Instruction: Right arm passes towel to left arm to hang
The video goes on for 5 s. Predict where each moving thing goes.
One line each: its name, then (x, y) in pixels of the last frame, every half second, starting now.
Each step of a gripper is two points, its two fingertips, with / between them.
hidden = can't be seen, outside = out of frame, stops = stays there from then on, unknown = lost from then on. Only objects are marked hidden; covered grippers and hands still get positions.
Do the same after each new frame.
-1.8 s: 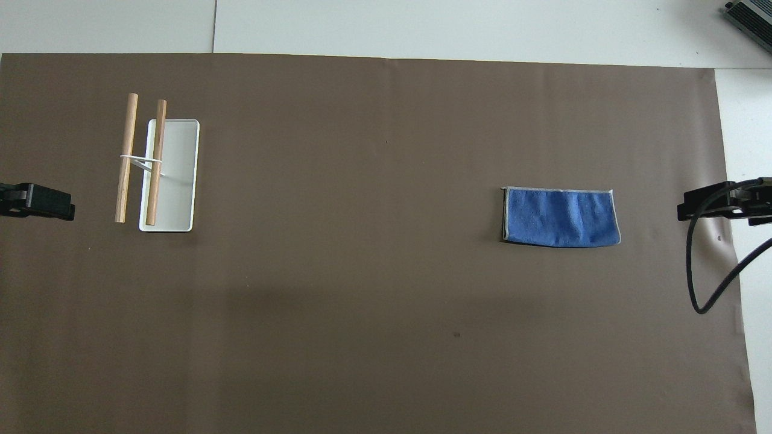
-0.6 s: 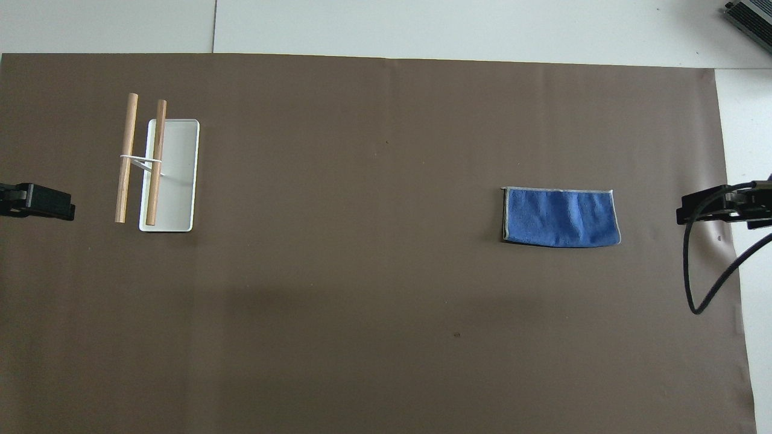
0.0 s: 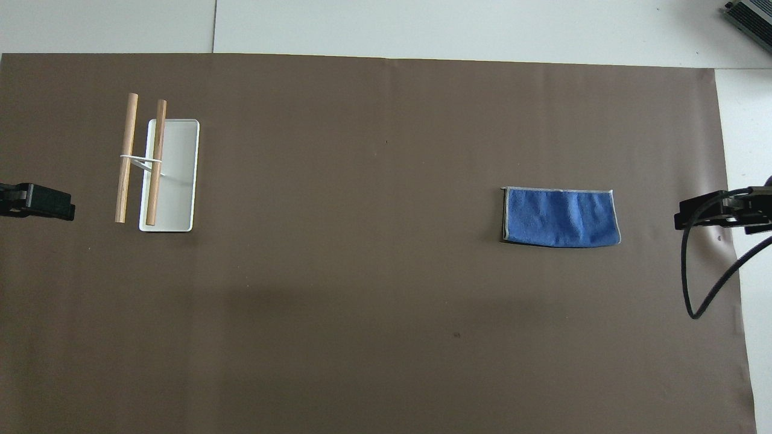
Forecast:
blue towel: (561, 217) (561, 217) (561, 217) (561, 217) (561, 217) (561, 217) (562, 215) (552, 207) (521, 180) (466, 155) (386, 158)
robot's right gripper: (746, 226)/(680, 222) (696, 209)/(637, 207) (621, 200)/(574, 201) (589, 211)/(548, 215) (591, 212)/(551, 216) (588, 214)/(549, 217) (575, 214)/(558, 216) (560, 209)/(558, 209) (534, 178)/(532, 178) (475, 150)/(473, 150) (393, 157)/(391, 156)

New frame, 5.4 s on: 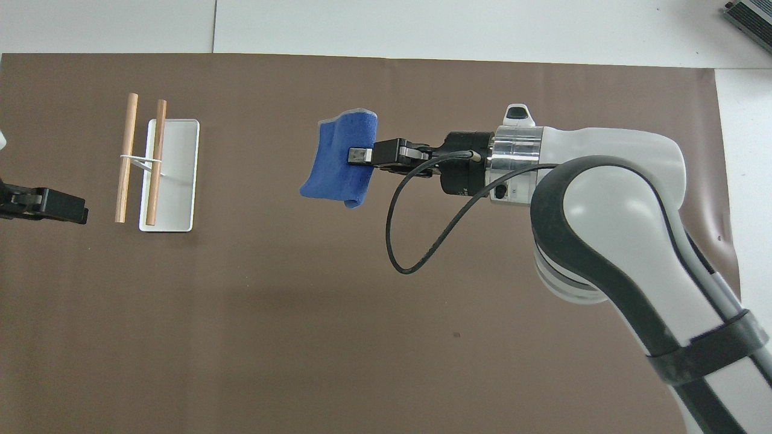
blue towel: (340, 158) (313, 160) (307, 160) (313, 158) (317, 156) (317, 155) (317, 154) (314, 157) (297, 174) (269, 176) (204, 169)
robot's left gripper: (80, 216)/(11, 212) (153, 187)/(102, 205) (206, 144)/(184, 195) (258, 119)/(261, 181) (264, 144)/(273, 203) (287, 138)/(305, 195) (295, 155)/(298, 166) (290, 157)/(290, 159) (276, 153)/(277, 155) (254, 153)/(254, 154) (174, 142)/(175, 143)
robot's right gripper: (351, 157)/(350, 157) (316, 160)/(315, 159) (317, 159)/(316, 158) (320, 156)/(319, 156) (324, 154)/(323, 153) (325, 153)/(324, 153) (325, 153)/(324, 152) (333, 147)/(331, 145) (393, 141)/(363, 137) (488, 118)/(447, 129) (553, 129)/(505, 142)

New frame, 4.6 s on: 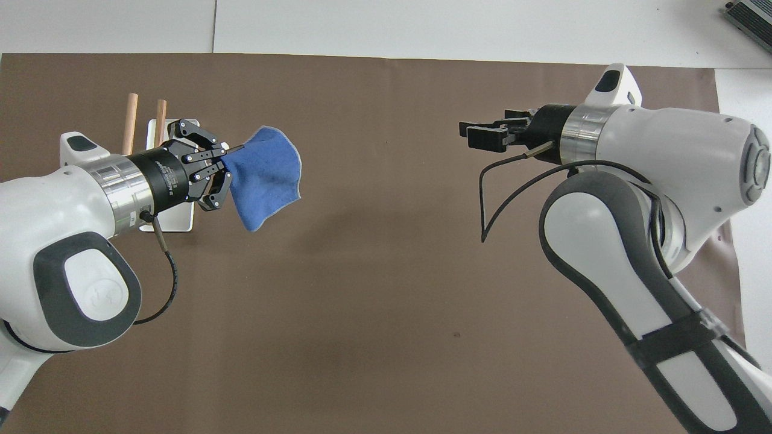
blue towel: (264, 176) (194, 167) (143, 150) (121, 132) (127, 125) (118, 124) (119, 128) (131, 135) (146, 137) (154, 139) (154, 139)
robot's left gripper: (240, 151)/(241, 152) (163, 141)/(164, 142) (102, 132)/(103, 133) (73, 115)/(74, 115) (85, 111)/(87, 112) (67, 106)/(68, 107) (55, 115)/(56, 116) (32, 112)/(66, 128) (9, 107)/(60, 142) (2, 102)/(43, 150) (25, 93)/(28, 150)
robot's right gripper: (504, 116)/(463, 128) (553, 132)/(504, 144) (581, 153)/(523, 162) (681, 183)/(617, 182) (767, 213)/(700, 203) outside/(709, 211) (758, 215)/(692, 210) (750, 213)/(684, 209) stops

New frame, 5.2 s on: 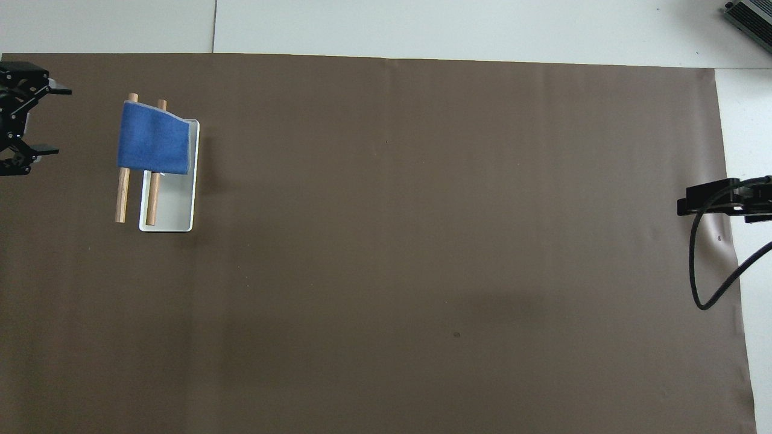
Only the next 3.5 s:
robot's left gripper: (60, 92)/(48, 147) (127, 122)/(100, 172) (119, 157)/(72, 190) (88, 197)/(25, 207) (63, 210)/outside (49, 206)/outside (43, 198)/outside (47, 197)/outside
robot's right gripper: (746, 215)/(682, 208) (744, 211)/(679, 206) (741, 210)/(675, 206) (739, 212)/(674, 207) (737, 214)/(673, 208) (739, 214)/(674, 208) (767, 210)/(695, 205) (752, 204)/(682, 199)

